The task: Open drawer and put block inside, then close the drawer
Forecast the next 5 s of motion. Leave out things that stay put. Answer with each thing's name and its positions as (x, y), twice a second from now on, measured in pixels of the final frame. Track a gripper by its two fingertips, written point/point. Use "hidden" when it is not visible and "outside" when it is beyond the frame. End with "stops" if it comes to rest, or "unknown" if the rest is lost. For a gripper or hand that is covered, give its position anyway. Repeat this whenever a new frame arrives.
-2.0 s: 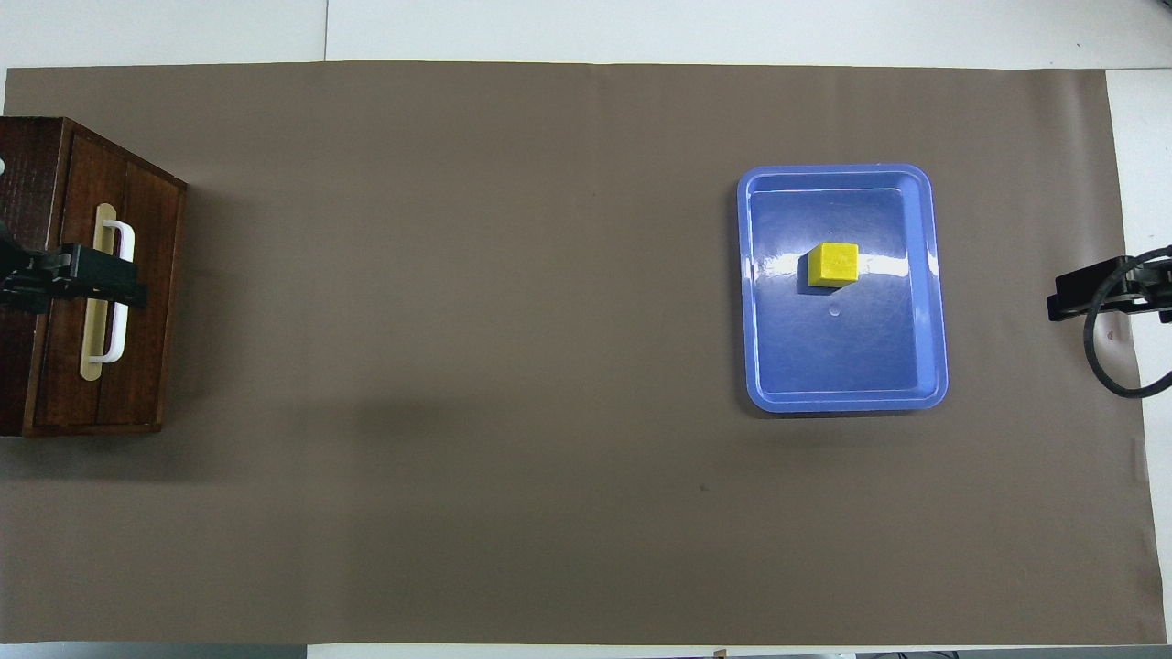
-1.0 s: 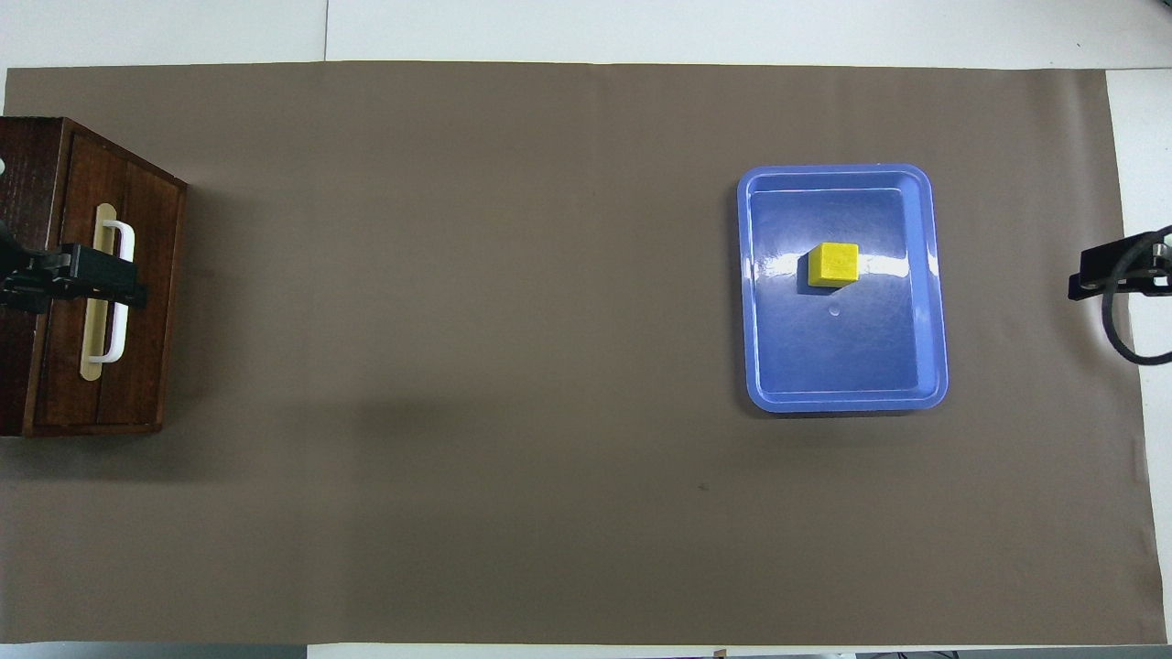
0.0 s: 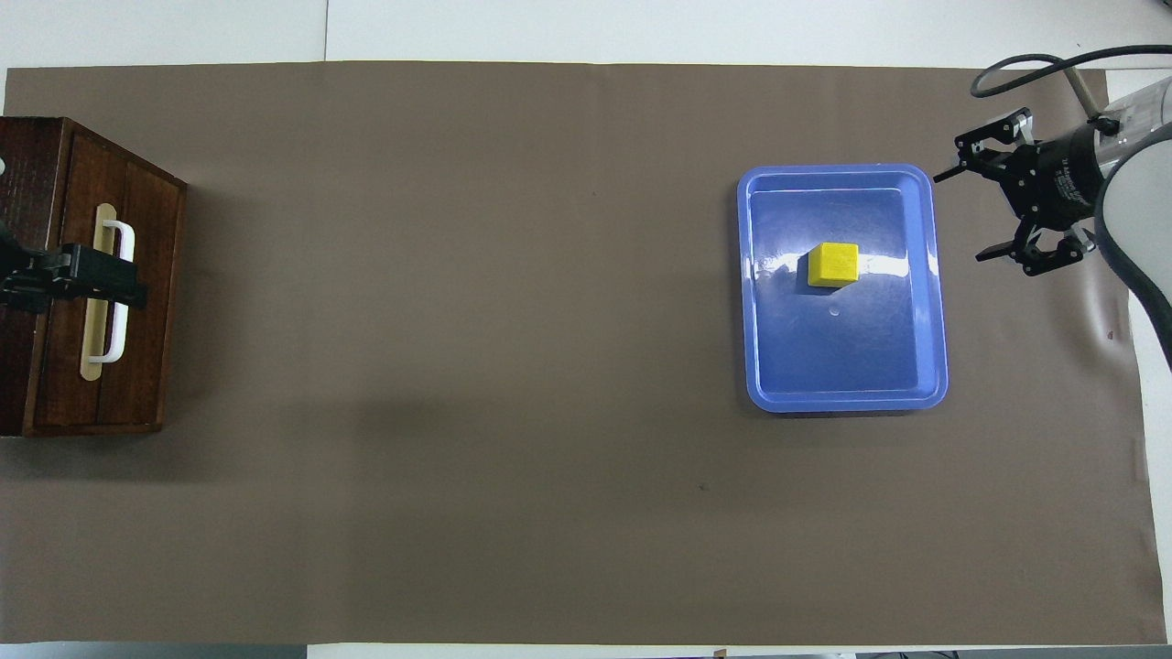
wooden drawer with white handle: (84, 286) (84, 286) (84, 286) (84, 286) (84, 286) (84, 286) (84, 286) (84, 286) (100, 286) (120, 286) (132, 286)
robot's left gripper: (136, 296)/(41, 302) (136, 296)/(41, 302) (136, 296)/(41, 302) (129, 280)/(33, 286) (130, 269)/(26, 263) (180, 269)/(87, 259) (181, 270)/(94, 261) (205, 269)/(123, 260) (253, 260)/(173, 253) (299, 260)/(221, 256) (318, 263)/(241, 261)
robot's right gripper: (981, 250)/(942, 178) (906, 235)/(893, 164) (870, 258)/(864, 193) (862, 272)/(858, 207) (857, 286)/(855, 222) (852, 297)/(852, 236) (851, 298)/(853, 236) (848, 301)/(850, 240) (844, 303)/(846, 244) (838, 292)/(840, 257) (838, 292)/(840, 257)

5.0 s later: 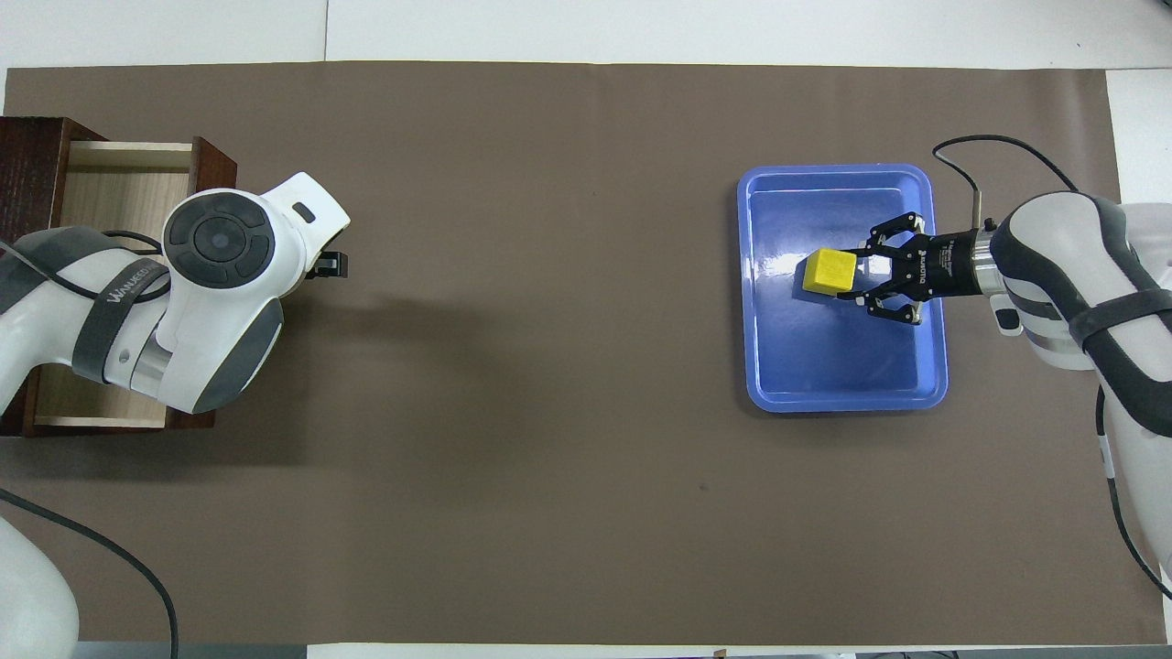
yellow block: (830, 273) (819, 256) (791, 230) (677, 216) (560, 233) (532, 238) (518, 240) stops
robot's left gripper: (319, 263)/(241, 261) (321, 261)/(242, 260) (312, 229)/(228, 245) (317, 206)/(261, 271) (333, 179)/(323, 261) (407, 183)/(424, 262) (477, 201)/(492, 277) (483, 186)/(500, 260) (502, 205)/(516, 273) (505, 217)/(513, 262) (504, 216)/(513, 261)
robot's right gripper: (838, 292)/(840, 257) (844, 276)/(846, 239) (814, 241)/(809, 200) (667, 236)/(661, 194) (568, 261)/(559, 218) (555, 259)/(548, 216) (540, 261)/(533, 218) stops

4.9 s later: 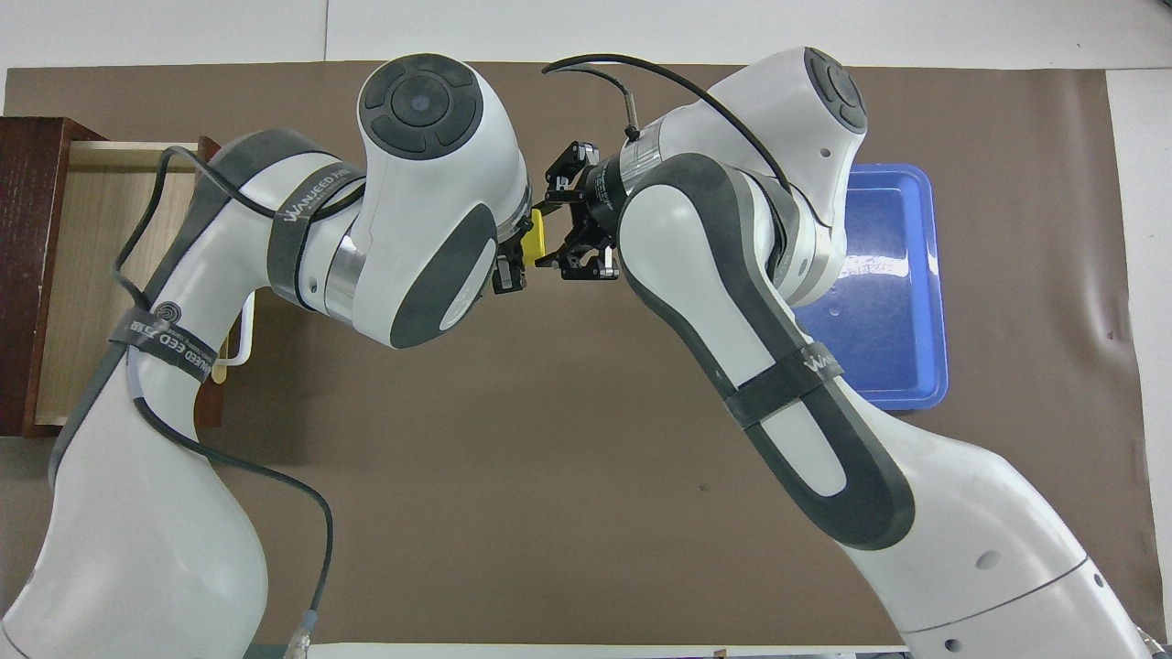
yellow block: (520, 236) (461, 227) (255, 202) (177, 229) (119, 258) (150, 289) (157, 307) (158, 308) (156, 308) (156, 308) (112, 308)
robot's left gripper: (505, 216)/(513, 261) (444, 208)/(451, 253) (191, 176)/(195, 228) (100, 205)/(97, 255) (115, 238)/(111, 284) (156, 278)/(149, 321) (157, 273)/(148, 336) (149, 231)/(141, 310) (238, 238)/(228, 315) (227, 251)/(215, 325) (171, 244)/(165, 320)
robot's right gripper: (542, 258)/(535, 215) (583, 235)/(577, 174) (755, 228)/(720, 166) (981, 242)/(911, 197) (1056, 264)/(956, 239) (1061, 265)/(961, 256) (1093, 305)/(995, 299) (1109, 297)/(1010, 291) (1125, 291)/(1027, 282) (1145, 285)/(1046, 273) (1143, 290)/(1045, 278)

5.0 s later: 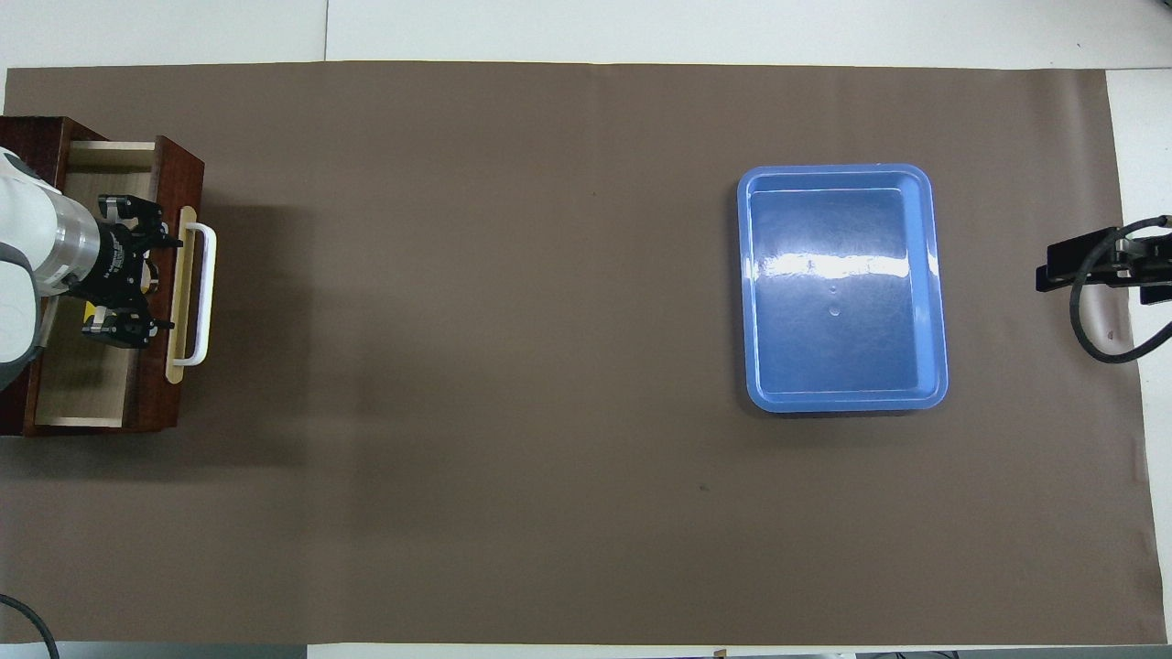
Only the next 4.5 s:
wooden drawer with white handle: (114, 286) (95, 286) (86, 286) stops
robot's left gripper: (170, 244)/(164, 320) (111, 245)/(110, 322) (73, 252)/(71, 329) (73, 258)/(52, 335) (116, 286)/(43, 348) (137, 311)/(44, 342) (130, 329)/(34, 352) (114, 331)/(14, 344) (137, 331)/(38, 341) (132, 321)/(33, 330)

